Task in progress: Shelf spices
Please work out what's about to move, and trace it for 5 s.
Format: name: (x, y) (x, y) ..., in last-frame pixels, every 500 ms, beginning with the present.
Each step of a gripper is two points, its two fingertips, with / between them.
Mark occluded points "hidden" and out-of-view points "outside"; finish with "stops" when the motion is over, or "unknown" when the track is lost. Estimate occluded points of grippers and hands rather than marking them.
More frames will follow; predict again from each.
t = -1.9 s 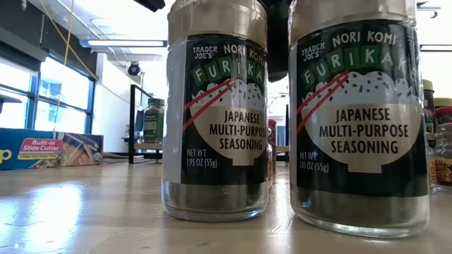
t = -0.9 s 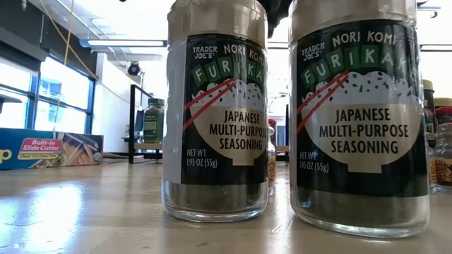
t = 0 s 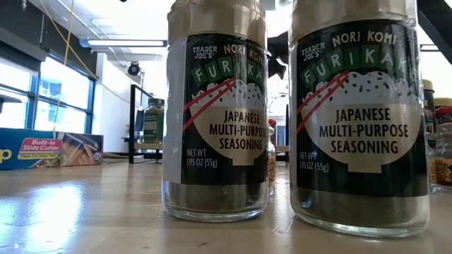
robot's left gripper: outside outside (127, 0)/outside outside outside stops
robot's right gripper: (201, 111)/(205, 113) (199, 106)/(204, 107) (214, 91)/(216, 94) (220, 126)/(221, 127) (214, 141)/(214, 141) (212, 136)/(212, 136) (215, 128)/(216, 128) (209, 142)/(209, 142) (202, 145)/(202, 145) (202, 141)/(202, 141) (203, 115)/(203, 115)

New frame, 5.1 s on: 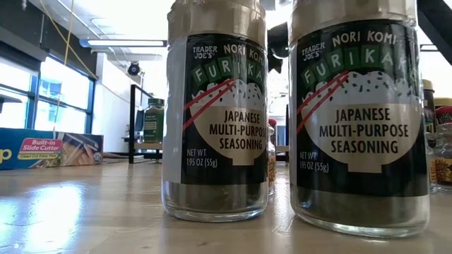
furikake seasoning jar: (216, 104) (216, 104) (216, 104) (216, 104) (216, 104) (216, 104) (216, 104) (216, 104) (223, 104) (209, 157) (225, 158)
furikake seasoning jar: (358, 110) (358, 110) (358, 110) (358, 110) (358, 110) (358, 110) (358, 110) (358, 110) (358, 110) (404, 113) (404, 113)
robot's left gripper: outside outside outside outside outside outside (196, 21)/(205, 18) outside (171, 16)/outside (176, 88)/(212, 22) (103, 123)/(146, 81)
robot's right gripper: (202, 118)/(202, 118) (206, 126)/(206, 126) (203, 126)/(203, 126) (200, 119)/(200, 119) (249, 58)/(249, 58) (339, 10)/(339, 10) (324, 45)/(324, 45) (307, 56)/(307, 56) (307, 55)/(307, 55) (303, 49)/(303, 49) (304, 49)/(304, 49)

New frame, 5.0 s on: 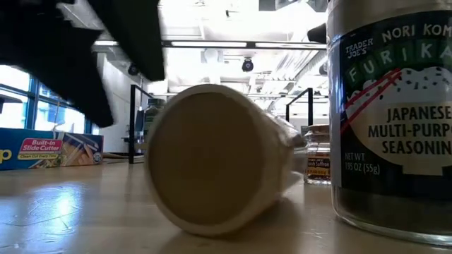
furikake seasoning jar: (225, 158) (246, 161) (230, 161) (260, 162) (278, 162) (270, 162) (272, 162) (273, 162) (274, 162) (266, 162) (213, 159)
furikake seasoning jar: (404, 113) (405, 113) (405, 113) (405, 113) (410, 113) (410, 113) (410, 113) (410, 113) (410, 113) (407, 111) (377, 113)
robot's left gripper: (103, 123)/(146, 81) (170, 118)/(210, 76) (166, 118)/(125, 119) (220, 33)/(235, 12) outside (236, 44)/(231, 15) (191, 47)/(185, 29) (143, 24)/(137, 4) (143, 7)/outside outside outside
robot's right gripper: (304, 49)/(304, 49) (304, 49)/(304, 49) (300, 53)/(300, 53) outside outside outside outside outside/(438, 54) outside outside/(391, 112) (377, 17)/(323, 79)

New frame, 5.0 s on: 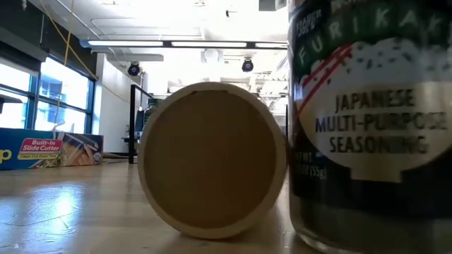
furikake seasoning jar: (213, 159) (209, 159) (202, 157) (216, 158) (260, 162) (230, 159) (224, 159) (249, 161) (236, 161) (212, 158) (230, 159)
furikake seasoning jar: (377, 113) (379, 114) (325, 45) (257, 19) hidden hidden hidden hidden hidden hidden hidden
robot's right gripper: (377, 17)/(323, 79) outside/(291, 72) outside/(284, 42) outside (216, 79)/(221, 84) (217, 107)/(222, 111) (219, 109)/(225, 113) (221, 118)/(227, 121) (218, 103)/(224, 107) (229, 76)/(234, 81) (228, 103)/(228, 104)

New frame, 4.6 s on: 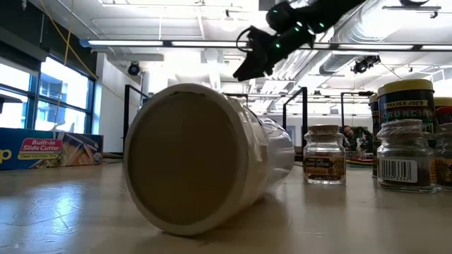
furikake seasoning jar: (208, 157) (236, 160) (239, 161) (210, 157) (235, 161) (227, 160) (220, 158) (219, 158) (222, 157) (214, 69) (238, 27)
robot's right gripper: (232, 83)/(236, 86) (227, 107)/(227, 107) (220, 113)/(220, 113) (219, 114)/(219, 114) (221, 85)/(221, 85) (247, 2)/(247, 2) outside (294, 46)/(198, 76) (313, 221)/(201, 213) (244, 147)/(182, 153) (237, 32)/(219, 44)

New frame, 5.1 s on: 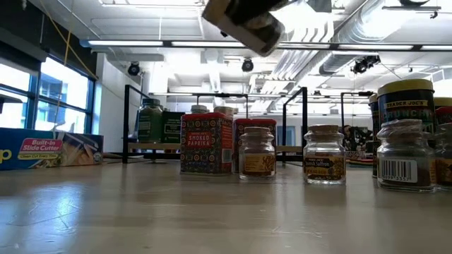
furikake seasoning jar: (244, 23) (237, 43) (230, 64) (232, 50) (266, 8) (251, 6) (173, 30) (100, 58) (97, 83) (98, 102) (100, 106)
robot's left gripper: outside outside (182, 16)/(189, 13) (201, 31)/(205, 22) (233, 25)/outside outside outside outside (93, 4)/outside (112, 52)/outside (116, 39)/outside
robot's right gripper: (231, 37)/(222, 46) (214, 72)/(220, 79) (209, 96)/(216, 102) (212, 51)/(216, 62) outside/(240, 11) outside outside/(116, 27) (16, 45)/(72, 95) (18, 69)/(76, 110) (20, 91)/(83, 127) (15, 89)/(84, 125)

